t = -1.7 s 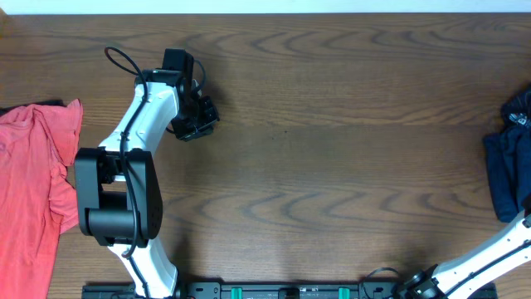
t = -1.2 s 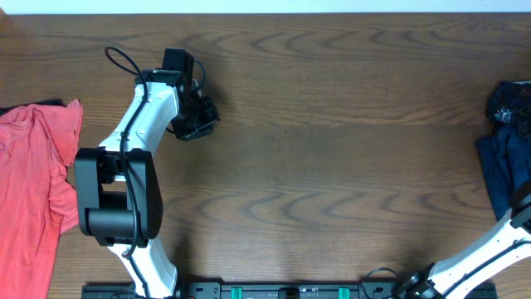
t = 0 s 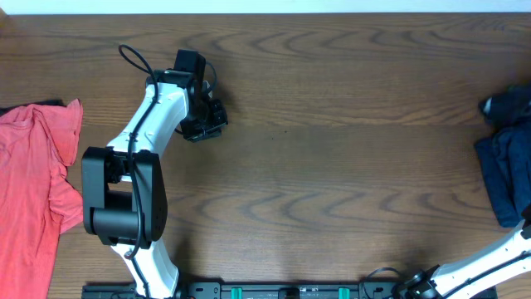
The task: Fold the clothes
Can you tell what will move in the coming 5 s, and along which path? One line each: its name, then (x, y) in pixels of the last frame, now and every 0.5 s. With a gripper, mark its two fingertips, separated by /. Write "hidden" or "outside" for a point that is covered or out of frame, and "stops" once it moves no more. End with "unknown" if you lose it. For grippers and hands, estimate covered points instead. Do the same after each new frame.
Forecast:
black patterned garment with light blue panel: (509, 106) (492, 83) (476, 59) (358, 48) (330, 95) (314, 123) (317, 118) (322, 112) (322, 111) (329, 112) (345, 115)
robot's left gripper: (219, 133)/(220, 132) (219, 132)/(220, 132) (219, 132)/(220, 132) (219, 132)/(220, 132) (220, 130)/(220, 130) (220, 128)/(221, 128) (220, 128)/(221, 128) (227, 117)/(230, 115) (247, 112)/(250, 111) (272, 104)/(275, 102) (313, 128)/(313, 128)
robot's right gripper: outside outside (503, 39)/(504, 39) (355, 38)/(356, 38) (318, 103)/(318, 103) (355, 124)/(359, 124) (347, 97)/(362, 98) (345, 58)/(378, 63) (336, 30)/(377, 29) (283, 70)/(323, 58) (335, 25)/(380, 21)

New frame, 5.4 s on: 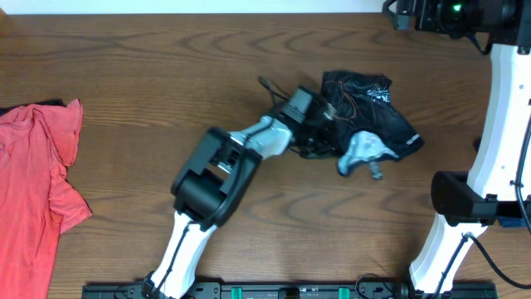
black patterned garment with light blue panel: (368, 121) (376, 135) (377, 135) (377, 135) (377, 135) (377, 135) (375, 134) (358, 122) (321, 96) (297, 81) (297, 81)
robot's left gripper: (347, 154)/(347, 154) (367, 171)/(368, 171) (366, 149)/(377, 148) (286, 95)/(304, 90) (297, 113)/(316, 108) (309, 107)/(326, 101) (336, 118)/(341, 116) (317, 104)/(318, 104) (276, 86)/(277, 86) (250, 80)/(260, 65) (252, 68)/(263, 53)
robot's right gripper: (386, 8)/(431, 14) (395, 9)/(439, 18) (404, 10)/(445, 23) (396, 23)/(434, 36) (394, 23)/(432, 36) (391, 23)/(427, 35) (390, 23)/(426, 35) (381, 25)/(417, 35) (381, 25)/(417, 35) (375, 26)/(414, 34) (355, 45)/(389, 57)

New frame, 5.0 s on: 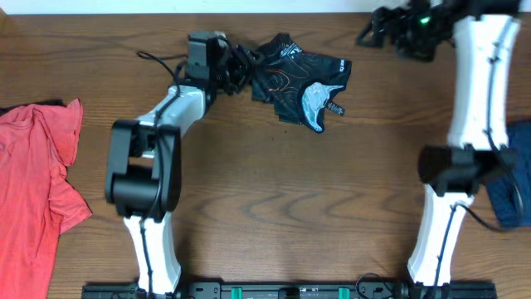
black patterned garment with light blue panel: (297, 81) (294, 81) (294, 81) (291, 81) (276, 75) (265, 68) (296, 68) (332, 70) stops
robot's left gripper: (252, 68)/(263, 53) (221, 62)/(236, 48) (217, 70)/(233, 57) (217, 75)/(234, 63) (220, 79)/(236, 67) (221, 88)/(237, 75) (220, 93)/(237, 80) (240, 85)/(267, 74) (257, 92)/(271, 84) (260, 93)/(273, 85) (248, 94)/(262, 86)
robot's right gripper: (355, 45)/(389, 57) (318, 81)/(346, 97) (322, 84)/(351, 103) (299, 75)/(320, 96) (274, 77)/(287, 94) (287, 81)/(287, 81) (328, 75)/(328, 75) (354, 76)/(367, 88) (366, 69)/(367, 69) (330, 60)/(334, 62) (358, 41)/(358, 41)

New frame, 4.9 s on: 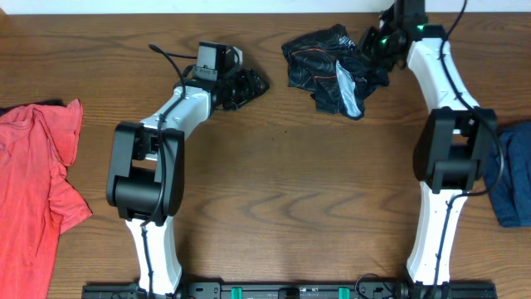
black patterned garment with light blue panel: (334, 72) (334, 72) (334, 72) (329, 76) (304, 96) (257, 138) (253, 145) (260, 137) (268, 129) (267, 124) (255, 124)
robot's left gripper: (254, 93)/(268, 85) (230, 97)/(243, 87) (244, 98)/(255, 88) (246, 92)/(256, 84) (207, 64)/(216, 54) (201, 59)/(209, 49) (183, 60)/(192, 48) (161, 72)/(171, 57) (161, 75)/(172, 60) (162, 77)/(173, 63) (163, 81)/(174, 66)
robot's right gripper: (355, 51)/(355, 51) (337, 18)/(337, 18) (302, 61)/(302, 61) (300, 76)/(300, 76) (276, 110)/(276, 110) (238, 159)/(238, 159) (217, 164)/(237, 165) (234, 108)/(267, 111) (288, 105)/(323, 115) (294, 117)/(319, 126) (268, 128)/(288, 136)

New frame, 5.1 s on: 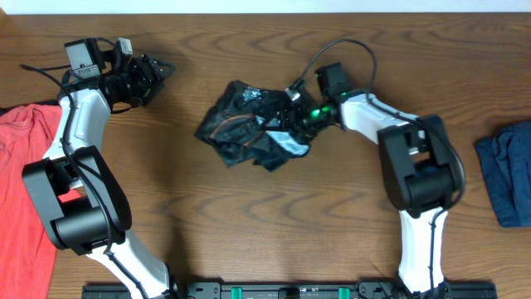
black patterned garment with light blue panel: (253, 124) (241, 125) (270, 115) (309, 107) (309, 107) (296, 110) (293, 113) (292, 117) (295, 122) stops
robot's left gripper: (163, 81)/(174, 67) (165, 86)/(176, 71) (165, 88)/(176, 73) (166, 90)/(177, 75) (178, 89)/(190, 75) (188, 90)/(203, 78) (188, 91)/(202, 78) (188, 93)/(203, 80) (188, 93)/(203, 81) (188, 93)/(203, 81) (208, 94)/(225, 85)
robot's right gripper: (263, 129)/(279, 137) (268, 140)/(268, 140) (299, 112)/(299, 112) (341, 98)/(341, 98) (339, 98)/(339, 98) (291, 95)/(291, 95) (284, 86)/(284, 86) (274, 126)/(274, 126) (291, 114)/(314, 127) (275, 119)/(309, 135) (314, 97)/(353, 117)

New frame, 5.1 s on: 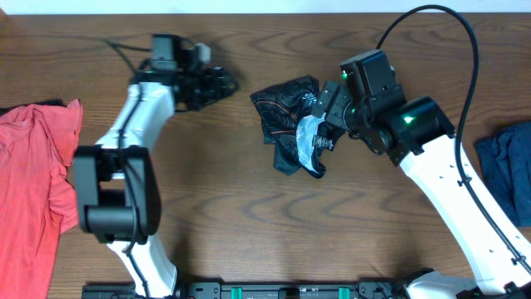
black patterned garment with light blue panel: (297, 123) (298, 123) (303, 125) (306, 128) (261, 110) (245, 109) (238, 108) (246, 102) (254, 96) (271, 85) (318, 65)
robot's left gripper: (219, 94)/(240, 86) (241, 103)/(263, 94) (267, 105)/(285, 97) (288, 111)/(289, 110) (228, 102)/(228, 101) (218, 101)/(219, 100) (214, 100)/(215, 99) (214, 100)/(214, 99) (213, 101)/(215, 98) (209, 104)/(223, 80) (209, 105)/(223, 81)
robot's right gripper: (320, 100)/(359, 119) (321, 108)/(363, 123) (332, 102)/(374, 119) (330, 109)/(372, 126) (314, 107)/(353, 122) (262, 120)/(292, 133) (235, 116)/(263, 131) (226, 101)/(249, 119) (245, 109)/(246, 110) (278, 95)/(279, 95) (332, 44)/(332, 44)

